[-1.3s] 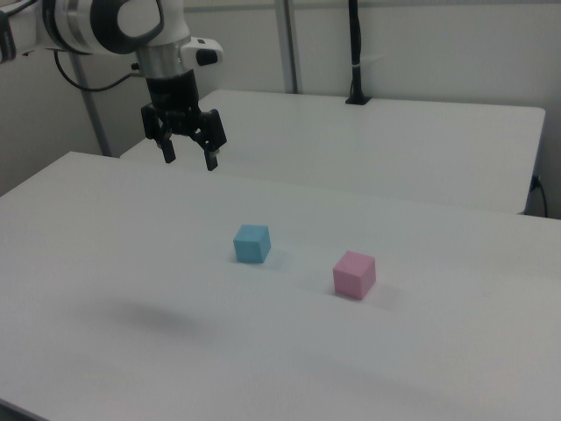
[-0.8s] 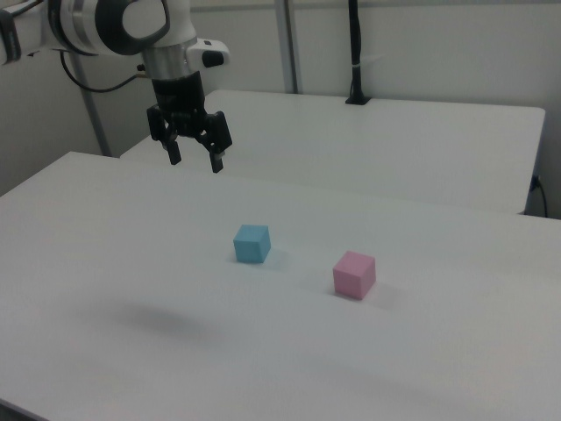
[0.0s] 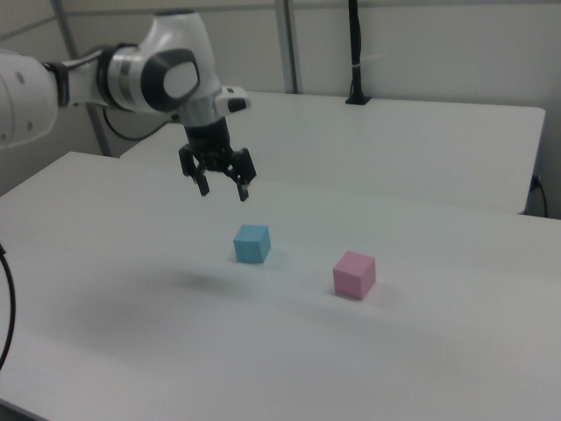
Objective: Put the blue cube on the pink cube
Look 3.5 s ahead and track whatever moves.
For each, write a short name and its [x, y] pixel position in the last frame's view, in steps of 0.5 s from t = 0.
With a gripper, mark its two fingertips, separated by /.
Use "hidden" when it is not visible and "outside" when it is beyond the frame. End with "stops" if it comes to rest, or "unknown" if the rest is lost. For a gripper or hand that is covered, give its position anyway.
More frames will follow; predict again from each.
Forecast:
blue cube: [252, 244] [252, 244] [261, 244] [299, 244] [337, 245] [357, 246] [358, 250] [359, 252]
black robot gripper: [204, 195]/[244, 200] [217, 223]/[255, 225] [237, 243]/[274, 244] [276, 239]/[312, 247] [314, 236]/[350, 249] [308, 216]/[344, 230] [255, 180]/[293, 191] [227, 160]/[266, 169]

